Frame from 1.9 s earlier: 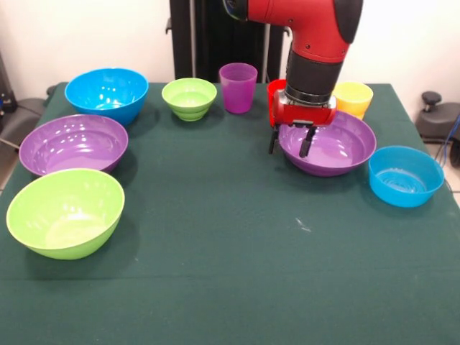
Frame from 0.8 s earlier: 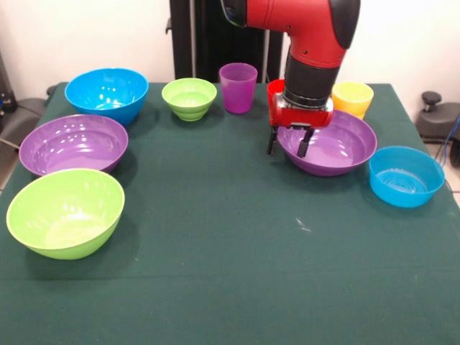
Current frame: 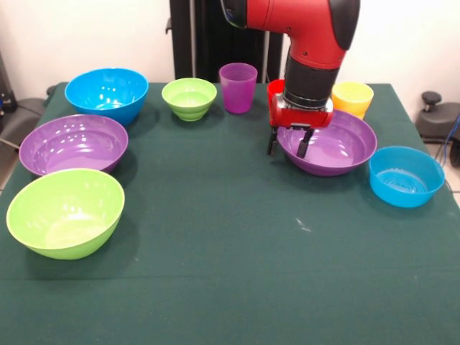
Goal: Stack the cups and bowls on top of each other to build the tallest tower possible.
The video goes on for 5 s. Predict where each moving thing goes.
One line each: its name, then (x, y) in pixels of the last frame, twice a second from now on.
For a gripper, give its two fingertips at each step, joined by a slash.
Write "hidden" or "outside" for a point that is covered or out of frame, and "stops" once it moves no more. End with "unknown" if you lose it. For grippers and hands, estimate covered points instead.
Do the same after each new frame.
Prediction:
purple shallow bowl: (327, 142) (331, 142) (330, 142) (319, 146) (309, 153) (305, 166) (298, 176) (276, 180) (251, 180) (245, 182) (248, 185)
gripper: (299, 157)/(277, 156) (293, 156)/(283, 155) (294, 156)/(283, 155) (287, 159)/(277, 158) (266, 166)/(260, 166) (264, 178)/(258, 177) (256, 188)/(253, 188) (233, 186)/(231, 186) (203, 182)/(201, 182) (201, 189)/(199, 189) (204, 193)/(202, 193)

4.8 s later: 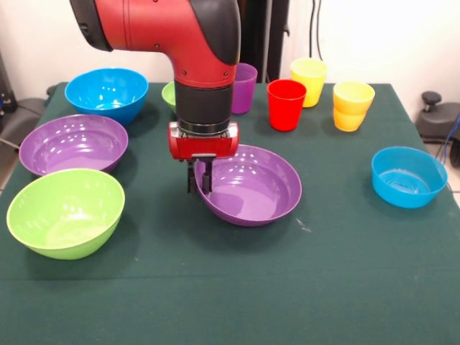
purple shallow bowl: (248, 185) (249, 185) (250, 185) (251, 185) (250, 185) (244, 187) (236, 187) (236, 188) (241, 188) (246, 182) (256, 176)
gripper: (204, 193)/(202, 193) (204, 192)/(202, 192) (204, 190)/(202, 190) (205, 192)/(203, 192) (204, 192)/(202, 192) (201, 192)/(198, 192) (204, 195)/(179, 195) (205, 195)/(180, 194) (210, 192)/(186, 192) (228, 171)/(205, 172) (240, 160)/(217, 162)

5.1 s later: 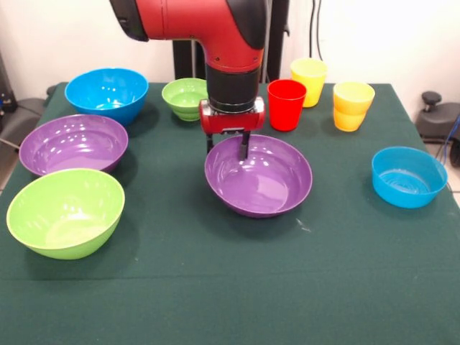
purple shallow bowl: (258, 175) (263, 175) (266, 172) (265, 171) (264, 172) (263, 171) (257, 166) stops
gripper: (242, 159)/(219, 161) (246, 158)/(223, 160) (245, 158)/(223, 160) (240, 165)/(218, 166) (231, 176)/(208, 177) (222, 185)/(198, 186) (232, 195)/(208, 196) (233, 196)/(209, 197) (229, 188)/(205, 189) (234, 193)/(208, 194) (234, 196)/(208, 198)

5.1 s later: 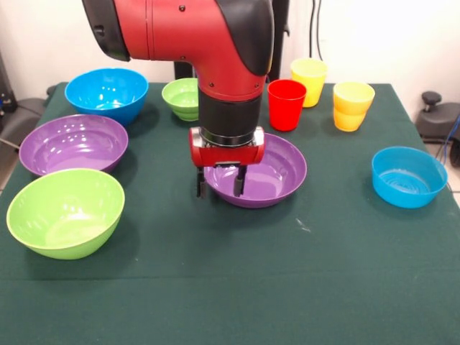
gripper: (237, 195)/(211, 196) (245, 192)/(218, 193) (241, 169)/(212, 169) (238, 148)/(208, 147) (225, 133)/(193, 132) (190, 120)/(157, 119) (184, 116)/(150, 115) (222, 119)/(188, 119) (263, 110)/(229, 111) (325, 76)/(290, 78) (341, 59)/(307, 61)

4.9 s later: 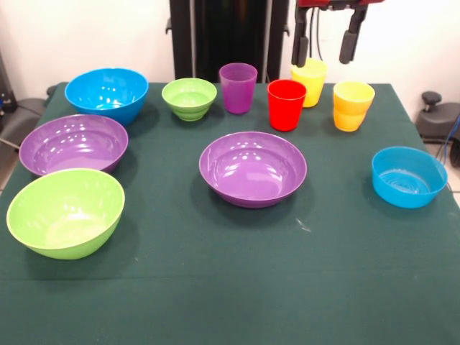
gripper: (342, 60)/(308, 63) (321, 64)/(288, 65) (309, 77)/(277, 77) (303, 77)/(273, 78) (292, 77)/(262, 77) (291, 79)/(261, 79) (291, 83)/(260, 83) (268, 90)/(238, 89) (236, 91)/(210, 86) (221, 84)/(198, 79) (217, 80)/(196, 74)

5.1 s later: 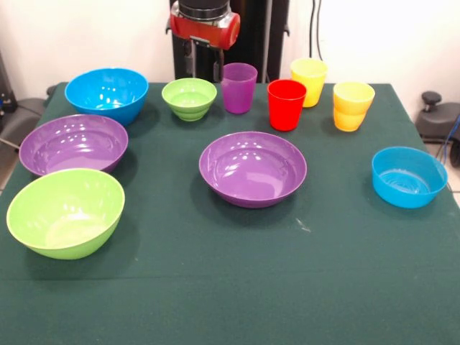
gripper: (216, 80)/(194, 73) (216, 79)/(197, 72) (216, 80)/(197, 74) (218, 84)/(199, 77) (220, 90)/(202, 83) (218, 99)/(200, 92) (217, 105)/(200, 98) (219, 107)/(202, 100) (214, 104)/(197, 96) (212, 107)/(195, 99) (199, 104)/(199, 104)

